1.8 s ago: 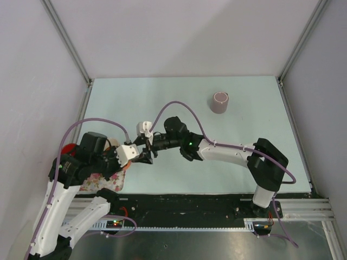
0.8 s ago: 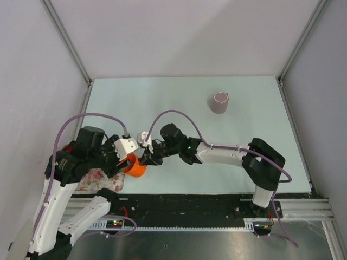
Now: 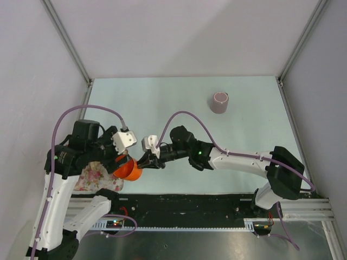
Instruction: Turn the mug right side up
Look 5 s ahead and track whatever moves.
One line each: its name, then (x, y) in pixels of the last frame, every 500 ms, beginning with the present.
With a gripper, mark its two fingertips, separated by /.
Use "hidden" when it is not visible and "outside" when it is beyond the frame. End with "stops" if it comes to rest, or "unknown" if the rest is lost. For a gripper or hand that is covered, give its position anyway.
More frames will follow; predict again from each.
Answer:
orange mug: (127, 168) (125, 171) (125, 168) (124, 158) (130, 131) (134, 123) (132, 124) (119, 138) (93, 159) (83, 175) (87, 179)
robot's left gripper: (117, 145)/(125, 162) (124, 160)/(124, 160) (122, 158)/(125, 165) (108, 145)/(121, 162) (100, 125)/(121, 131) (113, 121)/(128, 122) (125, 126)/(125, 126) (115, 134)/(115, 134) (83, 159)/(83, 159) (75, 179)/(75, 179) (83, 182)/(83, 182)
robot's right gripper: (138, 166)/(138, 163) (136, 168)/(135, 165) (131, 168)/(130, 165) (131, 157)/(131, 154) (137, 135)/(139, 132) (139, 134)/(141, 132) (135, 136)/(137, 134) (130, 150)/(143, 130) (138, 154)/(150, 132) (138, 153)/(148, 131) (136, 152)/(145, 130)

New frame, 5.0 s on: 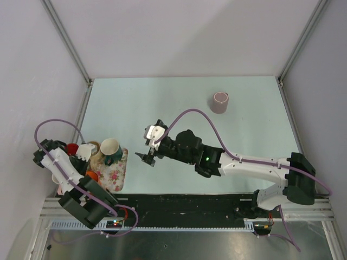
mauve mug: (220, 102) (220, 102) (220, 102) (220, 102) (220, 102) (220, 102) (220, 102) (220, 102) (219, 108) (223, 124) (224, 128)
robot's left gripper: (83, 182)/(84, 182) (82, 178)/(82, 178) (84, 176)/(84, 176) (82, 174)/(83, 174) (77, 170)/(83, 174) (73, 163)/(82, 168) (66, 149)/(82, 154) (75, 144)/(91, 148) (83, 139)/(100, 144) (85, 137)/(102, 143) (89, 136)/(105, 142)
robot's right gripper: (136, 152)/(145, 129) (135, 150)/(144, 128) (136, 149)/(145, 127) (136, 149)/(145, 126) (136, 148)/(146, 126) (138, 147)/(148, 125) (194, 94)/(213, 89) (215, 87)/(232, 84) (213, 100)/(223, 97) (212, 118)/(229, 115) (236, 116)/(247, 127)

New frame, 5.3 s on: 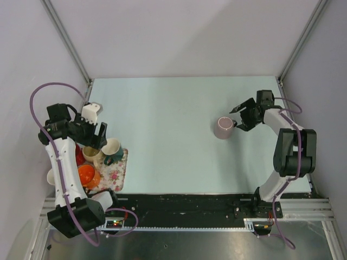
mauve mug: (224, 128) (224, 129) (219, 126) (193, 109) (171, 102) (162, 108) (161, 111) (162, 111) (145, 119) (129, 148) (116, 172)
robot's left gripper: (91, 136)/(106, 142) (90, 134)/(106, 140) (91, 130)/(106, 136) (117, 117)/(130, 123) (126, 96)/(137, 92) (149, 91)/(158, 92) (159, 103)/(164, 103) (165, 110)/(165, 110) (153, 119)/(153, 119) (136, 136)/(136, 136) (124, 173)/(124, 173)
robot's right gripper: (230, 113)/(237, 126) (229, 119)/(232, 126) (219, 116)/(219, 117) (187, 92)/(188, 92) (159, 103)/(160, 101) (145, 122)/(145, 121) (146, 122)/(147, 121) (148, 126)/(148, 124) (145, 137)/(146, 121) (154, 143)/(157, 122) (158, 144)/(164, 123)

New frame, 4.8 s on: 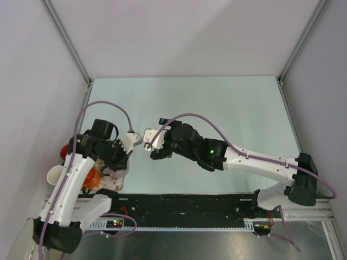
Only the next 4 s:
mauve mug: (118, 168) (113, 180) (112, 179) (112, 178) (111, 177) stops
robot's left gripper: (126, 167)/(126, 167) (120, 183)/(120, 183) (119, 185)/(119, 185) (117, 173)/(121, 185) (111, 161)/(119, 176) (96, 145)/(116, 151) (99, 136)/(118, 135) stops
robot's right gripper: (157, 144)/(162, 123) (160, 144)/(166, 124) (162, 143)/(168, 122) (161, 140)/(168, 120) (172, 128)/(185, 111) (232, 124)/(252, 125) (242, 131)/(261, 137) (236, 134)/(257, 138) (241, 136)/(261, 141)

